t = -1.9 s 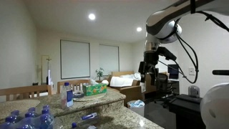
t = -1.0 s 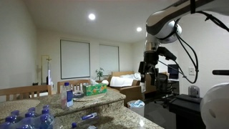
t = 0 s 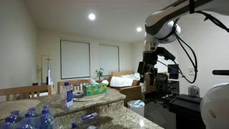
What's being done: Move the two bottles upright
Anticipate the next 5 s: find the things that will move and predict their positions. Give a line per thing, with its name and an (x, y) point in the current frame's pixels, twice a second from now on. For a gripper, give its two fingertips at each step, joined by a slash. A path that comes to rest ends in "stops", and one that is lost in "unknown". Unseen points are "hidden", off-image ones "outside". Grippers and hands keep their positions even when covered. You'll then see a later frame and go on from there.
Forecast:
gripper: (152, 86)/(142, 83) (139, 87)/(130, 86) (123, 94)/(114, 94) (120, 102)/(111, 104) (120, 116)/(111, 121) outside outside outside outside outside outside

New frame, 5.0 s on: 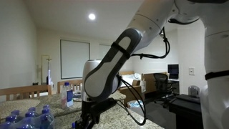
Fiji water bottle with blue cap: hidden (79, 127) (81, 122) (82, 119) stops
gripper: outside (81, 127)/(81, 128) (82, 122)/(81, 122) (85, 117)/(84, 117) (88, 115)/(86, 115) (89, 115)/(85, 116) (90, 115)/(84, 116) (97, 107)/(84, 110) (106, 95)/(92, 97) (107, 100)/(94, 102) (108, 101)/(95, 104)

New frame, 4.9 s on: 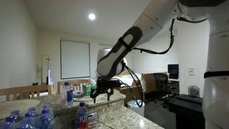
gripper: (108, 100)/(95, 103) (105, 104)/(92, 106) (106, 112)/(93, 114) (107, 117)/(94, 120) (109, 120)/(96, 123) (109, 120)/(96, 122) (113, 109)/(101, 111) (115, 105)/(103, 108) (114, 106)/(103, 108) (110, 115)/(97, 119) (104, 124)/(92, 128)

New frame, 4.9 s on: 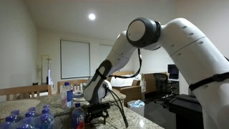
Fiji water bottle with blue cap: (78, 119) (78, 119) (77, 119) (76, 119) (72, 120) (59, 122) stops
Fiji water bottle with blue cap: (87, 121) (87, 121) (87, 121) (87, 121) (87, 121) (86, 120) (85, 120) (86, 119) (89, 117) (95, 116) (101, 114)
gripper: (104, 124)/(92, 128) (102, 123)/(89, 127) (102, 121)/(90, 125) (107, 121)/(95, 126) (100, 123)/outside (91, 127)/outside (86, 122)/(72, 125) (83, 120)/(70, 122) (88, 119)/(75, 120) (95, 120)/(83, 121) (103, 115)/(91, 117)

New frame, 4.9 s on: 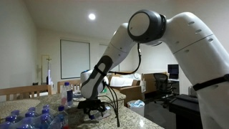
gripper: (102, 116)/(91, 117) (104, 112)/(93, 112) (104, 115)/(93, 112) (103, 121)/(93, 115) (103, 122)/(92, 115) (101, 120)/(91, 114) (100, 121)/(90, 116) (102, 122)/(92, 118) (106, 122)/(95, 119) (105, 123)/(98, 121) (104, 124)/(100, 123)

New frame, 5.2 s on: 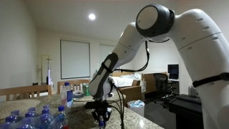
Fiji water bottle with blue cap: (101, 118) (100, 115) (103, 115) (103, 117) (97, 107) (96, 109) (96, 112) (95, 113) (94, 113) (91, 111) (91, 111)
gripper: (105, 126)/(100, 126) (102, 122)/(97, 122) (106, 121)/(100, 121) (109, 124)/(103, 126) (100, 107)/(93, 107) (97, 108)/(91, 106) (92, 109)/(88, 106) (93, 108)/(90, 105) (91, 106)/(89, 103) (87, 103)/(86, 100) (85, 103)/(85, 100)

